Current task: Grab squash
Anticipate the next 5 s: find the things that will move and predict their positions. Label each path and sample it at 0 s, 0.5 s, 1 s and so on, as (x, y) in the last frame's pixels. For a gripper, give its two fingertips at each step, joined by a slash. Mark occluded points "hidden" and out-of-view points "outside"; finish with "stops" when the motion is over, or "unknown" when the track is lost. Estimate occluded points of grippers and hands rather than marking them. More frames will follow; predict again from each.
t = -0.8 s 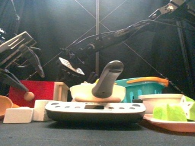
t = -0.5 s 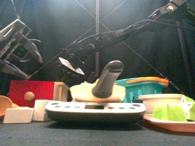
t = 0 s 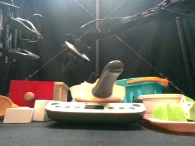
orange toy squash: (105, 85) (105, 85) (105, 85) (105, 85) (105, 85) hidden hidden (110, 82) (104, 82) (103, 82) (106, 84)
left gripper: (42, 38)/(39, 58) (38, 27)/(40, 47) (40, 21)/(46, 38) (43, 34)/(47, 46) (42, 41)/(46, 52) (42, 42)/(46, 53) (41, 43)/(45, 53) stops
right gripper: (63, 72)/(68, 71) (70, 58)/(77, 57) (86, 49)/(92, 48) (98, 54)/(105, 59) (101, 70)/(107, 76) (102, 82)/(107, 85) (101, 88)/(106, 89) (99, 80)/(104, 81) (95, 69)/(101, 71) (94, 64)/(100, 67) (96, 64)/(102, 68)

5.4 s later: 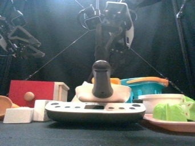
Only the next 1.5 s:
right gripper: (99, 66)/(106, 76) (103, 71)/(109, 80) (103, 77)/(109, 84) (102, 79)/(109, 85)

